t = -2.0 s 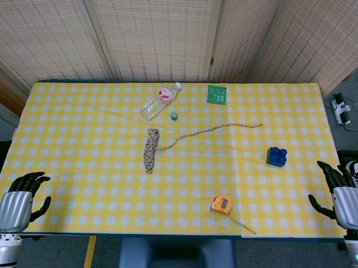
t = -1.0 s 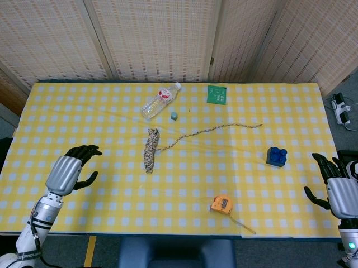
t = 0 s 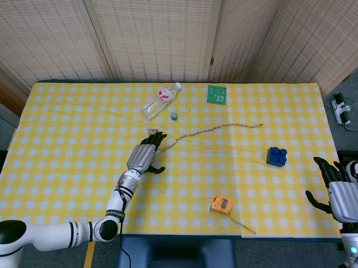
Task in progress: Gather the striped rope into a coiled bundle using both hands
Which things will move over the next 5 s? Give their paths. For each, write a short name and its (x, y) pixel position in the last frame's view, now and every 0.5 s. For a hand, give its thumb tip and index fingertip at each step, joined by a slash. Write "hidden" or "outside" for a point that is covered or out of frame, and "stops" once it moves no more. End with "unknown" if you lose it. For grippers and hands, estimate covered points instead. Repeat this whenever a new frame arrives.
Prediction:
striped rope: (163, 147) (163, 147) (163, 147) (162, 147) (160, 149) (155, 149) (152, 148) (150, 152) (148, 155) stops
left robot hand: (165, 168)/(167, 135) (164, 164)/(163, 132) (157, 162)/(156, 133) (153, 160)/(150, 140) (153, 159)/(150, 143) (145, 156)/(145, 143) (142, 154)/(143, 141) (140, 158)/(143, 145) (138, 162)/(142, 150) stops
right robot hand: (307, 191)/(314, 158) (307, 192)/(314, 158) (307, 192)/(313, 158) (308, 193)/(315, 159) (309, 193)/(316, 159) (309, 193)/(317, 159) (302, 190)/(307, 157) (271, 176)/(268, 149) (236, 156)/(229, 133) (215, 151)/(208, 134) (207, 149)/(201, 137)

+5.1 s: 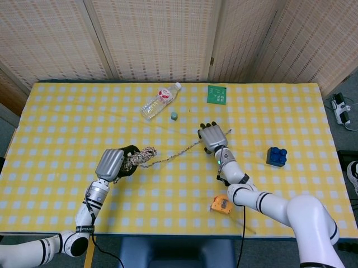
striped rope: (146, 157) (145, 156) (145, 157) (145, 157) (144, 157) (144, 156) (148, 158) (160, 166) (162, 165) (156, 159) (151, 151)
left robot hand: (136, 164)/(140, 151) (136, 164)/(138, 151) (135, 164)/(138, 152) (135, 164)/(138, 152) (135, 164)/(137, 152) (134, 163)/(137, 150) (143, 166)/(147, 152) (160, 176)/(165, 161) (162, 173)/(164, 160) (158, 163)/(156, 148) (151, 154)/(148, 137)
right robot hand: (205, 149)/(200, 138) (202, 147)/(198, 138) (201, 146)/(197, 139) (201, 147)/(198, 140) (201, 147)/(198, 141) (200, 146)/(197, 140) (186, 140)/(185, 136) (170, 132)/(169, 128) (166, 136)/(165, 132) (164, 150)/(163, 146) (168, 165)/(167, 162)

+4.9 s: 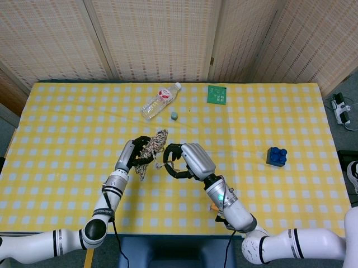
striped rope: (153, 153) (143, 144) (143, 146) (153, 158) (159, 167) (160, 167) (159, 167) (154, 163) (147, 154) (139, 143) (129, 133)
left robot hand: (153, 157)/(151, 140) (143, 142)/(138, 129) (144, 146)/(140, 130) (154, 161)/(154, 141) (159, 173)/(163, 153) (160, 173)/(165, 154) (159, 174)/(164, 156) (153, 169)/(159, 154) (148, 159)/(151, 144) (140, 149)/(141, 134) (128, 140)/(130, 124)
right robot hand: (166, 165)/(165, 161) (178, 167)/(177, 163) (181, 156)/(180, 153) (176, 147)/(175, 144) (173, 144)/(172, 140) (170, 147)/(169, 143) (172, 146)/(172, 142) (172, 151)/(170, 147) (171, 161)/(164, 153) (186, 165)/(174, 150) (222, 161)/(212, 144)

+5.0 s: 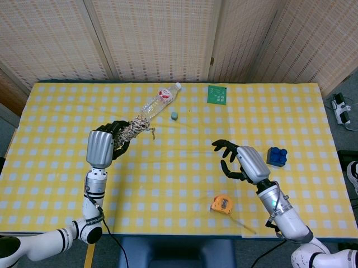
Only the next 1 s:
left robot hand: (128, 140)/(130, 124) (130, 147)/(131, 130) (127, 148)/(129, 131)
right robot hand: (222, 161)/(212, 144) (254, 167)/(247, 143) (288, 186)/(286, 159)

